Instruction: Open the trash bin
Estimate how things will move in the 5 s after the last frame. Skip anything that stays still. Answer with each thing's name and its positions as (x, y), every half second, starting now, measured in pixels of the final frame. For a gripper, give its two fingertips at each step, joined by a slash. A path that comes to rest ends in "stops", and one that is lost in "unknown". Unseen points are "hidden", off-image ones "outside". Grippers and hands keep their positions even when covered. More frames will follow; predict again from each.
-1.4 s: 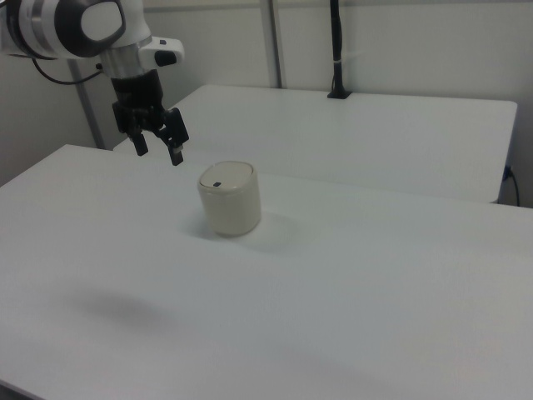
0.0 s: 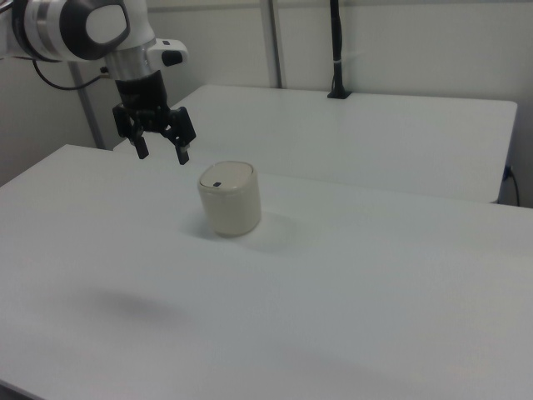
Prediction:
cream trash bin lid: (227, 175) (227, 175) (227, 175) (227, 175) (227, 175) (227, 175) (228, 167) (230, 157) (232, 147) stops
gripper: (185, 161)/(147, 157) (194, 164)/(171, 160) (192, 157)/(189, 156) (203, 150)/(203, 150) (209, 162)/(209, 162) (216, 171)/(216, 171) (221, 179)/(221, 179) (226, 170)/(226, 170) (209, 151)/(208, 151) (189, 153)/(188, 152) (185, 164)/(164, 156)

